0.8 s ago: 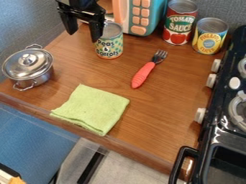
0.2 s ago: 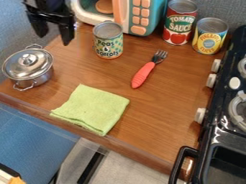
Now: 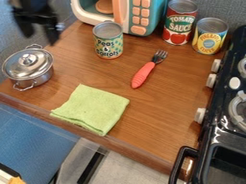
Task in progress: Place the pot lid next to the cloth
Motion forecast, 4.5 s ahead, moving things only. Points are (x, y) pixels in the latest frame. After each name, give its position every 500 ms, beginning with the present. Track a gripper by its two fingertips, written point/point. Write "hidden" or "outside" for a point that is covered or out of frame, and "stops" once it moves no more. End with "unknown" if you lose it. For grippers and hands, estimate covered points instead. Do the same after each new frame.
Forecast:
silver pot lid: (28, 64) (28, 64) (28, 64) (32, 53) (52, 56) (94, 76) (133, 87) (154, 99) (158, 104) (159, 106)
black robot gripper: (28, 36)/(53, 45) (13, 53)/(37, 60) (18, 61)/(33, 65) (25, 50)/(37, 55) (46, 53)/(55, 57) (88, 73)/(97, 77) (128, 84)/(136, 88) (150, 96)/(157, 101) (152, 94)/(165, 103) (143, 69)/(164, 86)

